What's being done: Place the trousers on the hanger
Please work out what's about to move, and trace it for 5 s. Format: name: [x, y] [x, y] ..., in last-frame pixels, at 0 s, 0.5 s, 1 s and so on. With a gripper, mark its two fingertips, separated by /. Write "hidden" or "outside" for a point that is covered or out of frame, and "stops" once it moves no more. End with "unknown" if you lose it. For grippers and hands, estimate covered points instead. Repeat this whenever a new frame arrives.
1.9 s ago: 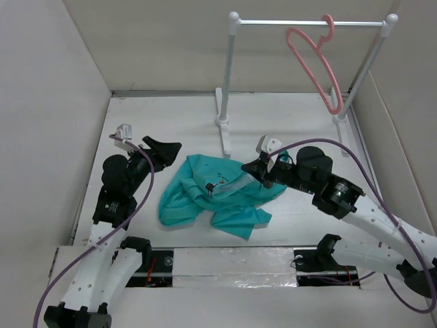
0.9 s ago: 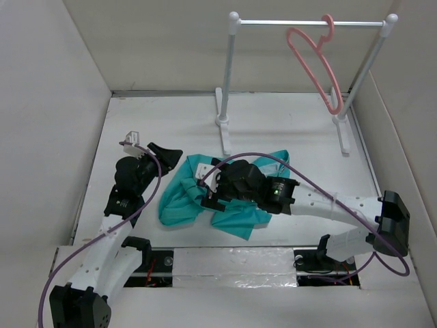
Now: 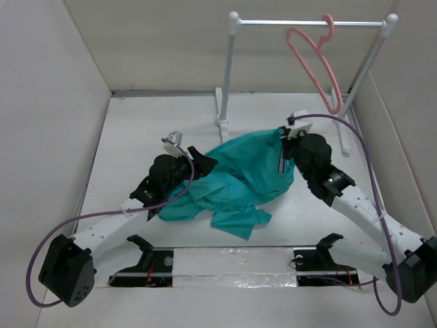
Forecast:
teal trousers: [236, 180] [254, 172] [261, 166] [261, 166] [265, 167] [267, 167] [267, 164] [266, 161] [272, 176] [268, 175] [277, 170]
robot's left gripper: [205, 162]/[215, 160] [189, 178]/[204, 174] [174, 185]/[188, 177] [195, 175]/[200, 173] [188, 153]/[190, 151] [183, 170]/[199, 161] [201, 162]/[203, 161] [164, 110]/[167, 108] [114, 105]/[118, 103] [168, 121]/[184, 117] [164, 149]/[182, 141]
robot's right gripper: [281, 136]/[281, 136] [318, 135]/[318, 135] [319, 129]/[319, 129] [318, 130]/[318, 130] [324, 132]/[324, 132] [327, 132]/[327, 132] [322, 135]/[322, 135] [348, 129]/[348, 129] [382, 154]/[382, 154] [338, 142]/[338, 142] [340, 127]/[358, 136]

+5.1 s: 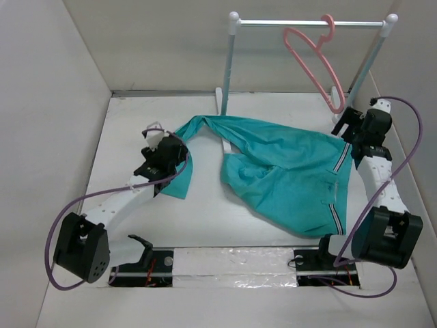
teal trousers: [279, 169] [277, 169] [277, 169] [267, 163] [252, 152] [254, 158] [255, 162] [256, 163] [255, 161] [251, 162] [251, 162]
robot's left gripper: [162, 159]/[179, 150] [140, 192]/[152, 179] [150, 181]/[153, 177] [125, 110]/[127, 108] [95, 77]/[97, 74] [95, 75]/[97, 73] [121, 102]/[136, 92] [139, 101]/[145, 97] [158, 140]/[164, 136] [217, 151]/[227, 149] [218, 191]/[235, 192]
robot's right gripper: [336, 125]/[355, 133] [277, 152]/[277, 152] [274, 161]/[277, 159] [275, 167]/[275, 167] [263, 174]/[275, 168] [278, 161]/[278, 161] [262, 169]/[270, 164] [211, 196]/[219, 185] [224, 186]/[224, 186] [317, 145]/[317, 145] [314, 163]/[314, 163]

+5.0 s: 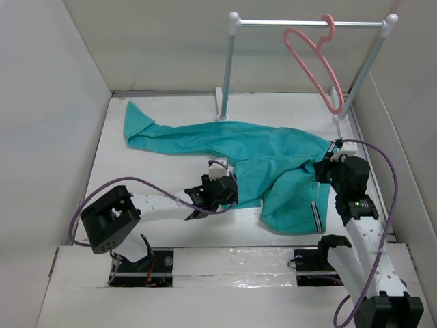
teal trousers: [251, 162] [251, 162] [247, 165] [239, 171] [236, 173] [232, 174] [244, 168] [249, 166] stops
robot's left gripper: [218, 191]/[235, 192] [220, 186]/[222, 186] [151, 166]/[154, 165] [89, 163]/[102, 150] [113, 157]/[128, 148] [180, 170]/[191, 169] [210, 187]/[225, 188] [187, 166]/[201, 161] [177, 114]/[179, 113] [154, 116]/[162, 115] [154, 121]/[163, 121]
robot's right gripper: [314, 163]/[314, 163] [309, 164]/[309, 164] [282, 167]/[298, 163] [329, 157]/[335, 159] [322, 162]/[334, 170] [326, 162]/[326, 162] [344, 144]/[344, 144] [329, 133]/[333, 135] [238, 182]/[239, 182] [223, 202]/[227, 198] [222, 207]/[225, 203]

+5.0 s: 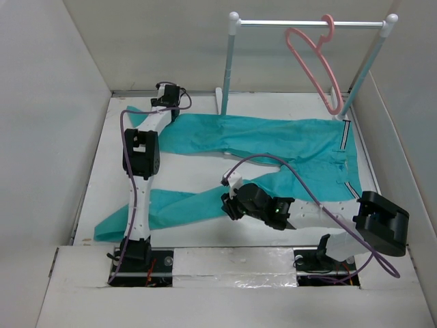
teal trousers: [249, 166] [249, 166] [248, 166] [245, 165] [244, 165] [245, 165] [249, 160] [257, 154] stops
robot's left gripper: [154, 121]/[162, 121] [149, 122]/[151, 122] [100, 114]/[102, 112] [105, 135]/[112, 127] [151, 96]/[154, 94] [139, 102]/[143, 99] [153, 109]/[157, 106] [140, 135]/[148, 127] [136, 147]/[144, 138] [141, 142]/[146, 135] [138, 107]/[140, 106]
robot's right gripper: [222, 207]/[225, 203] [222, 206]/[227, 201] [227, 203]/[238, 193] [253, 187]/[253, 187] [189, 204]/[196, 190] [173, 203]/[176, 195] [197, 163]/[197, 163] [203, 164]/[211, 157] [213, 166]/[215, 163] [229, 177]/[232, 174] [239, 177]/[252, 166]

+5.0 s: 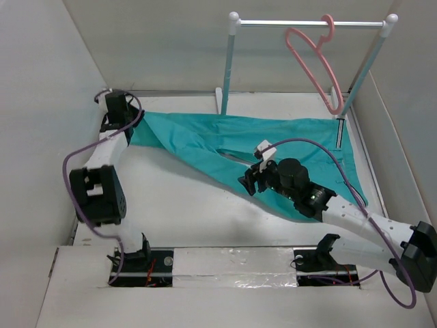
teal trousers: [258, 154] [254, 156] [248, 159] [248, 159] [248, 159] [248, 159] [247, 161] [247, 163] [249, 160] [246, 156] [247, 151]
robot's left gripper: [141, 113]/[142, 112] [108, 120]/[110, 117] [105, 128]/[107, 125] [116, 125]/[117, 123] [114, 125]/[116, 123] [114, 125]/[115, 123] [110, 125]/[111, 123] [94, 128]/[95, 125] [109, 134]/[110, 131] [108, 119]/[109, 117] [114, 107]/[115, 105]
robot's right gripper: [238, 178]/[250, 167] [272, 170]/[276, 169] [330, 170]/[346, 180] [348, 195]/[355, 206] [342, 204]/[348, 215] [343, 208]/[344, 208] [373, 183]/[373, 183] [389, 184]/[389, 184] [374, 168]/[374, 168] [366, 148]/[366, 148] [361, 140]/[361, 140]

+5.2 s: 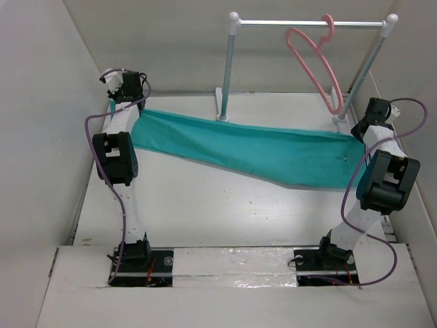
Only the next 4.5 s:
teal trousers: [247, 149] [248, 149] [250, 149] [250, 149] [250, 149] [250, 149] [250, 150] [249, 152] [248, 149] [254, 137]
robot's left gripper: [120, 105]/[122, 102] [117, 113]/[127, 105] [116, 145]/[126, 136] [125, 151]/[133, 141] [128, 143]/[132, 138] [130, 142]/[132, 141] [127, 137]/[129, 135] [115, 140]/[116, 138] [116, 139]/[117, 137] [86, 102]/[87, 99]
robot's right gripper: [360, 136]/[360, 137] [354, 125]/[370, 140] [334, 149]/[336, 150] [325, 150]/[333, 154] [324, 151]/[332, 154] [338, 160]/[351, 171] [354, 177]/[360, 191] [351, 177]/[353, 184] [352, 176]/[352, 176] [395, 134]/[395, 134]

